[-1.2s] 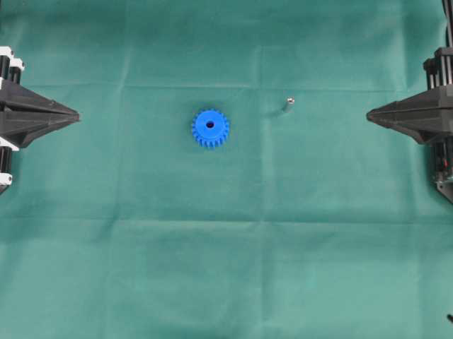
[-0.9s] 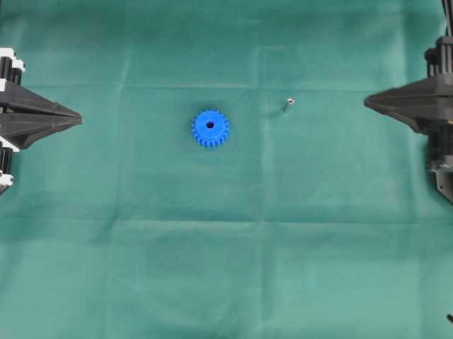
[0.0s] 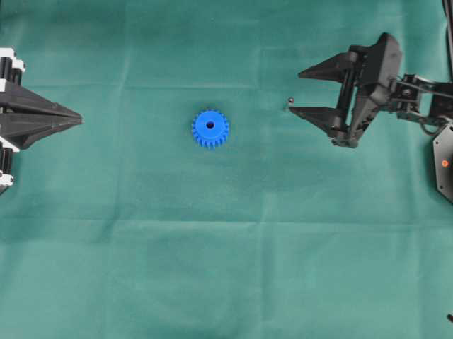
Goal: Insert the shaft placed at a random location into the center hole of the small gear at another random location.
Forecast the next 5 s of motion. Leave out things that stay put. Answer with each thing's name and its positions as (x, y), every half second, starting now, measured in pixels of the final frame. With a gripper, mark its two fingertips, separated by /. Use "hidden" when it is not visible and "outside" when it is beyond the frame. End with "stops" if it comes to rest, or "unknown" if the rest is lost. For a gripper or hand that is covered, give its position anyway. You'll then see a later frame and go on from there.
small metal shaft: (289, 105) (289, 104) (288, 102) (270, 103) (252, 104) (219, 113) (206, 118) (208, 119) (208, 120) (210, 121) (211, 124)
robot's right gripper: (286, 111)/(296, 71) (280, 113)/(291, 79) (283, 98)/(285, 92) (279, 84)/(281, 78) (263, 93)/(264, 86) (208, 112)/(209, 106) (197, 117)/(198, 111) (200, 117)/(201, 111) (201, 118)/(202, 112) (203, 121)/(204, 114) (203, 123)/(204, 117)

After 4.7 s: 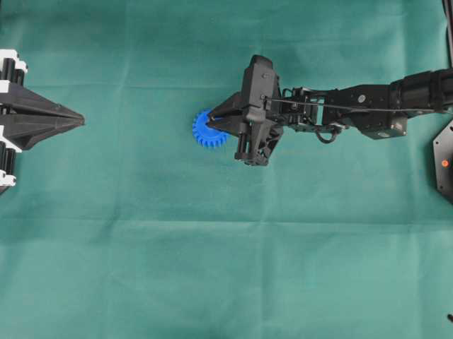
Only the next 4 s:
robot's right gripper: (203, 122)/(204, 116) (203, 123)/(204, 117) (197, 141)/(203, 101) (201, 129)/(207, 89) (245, 129)/(251, 87) (290, 123)/(296, 81) (300, 119)/(306, 76) stops

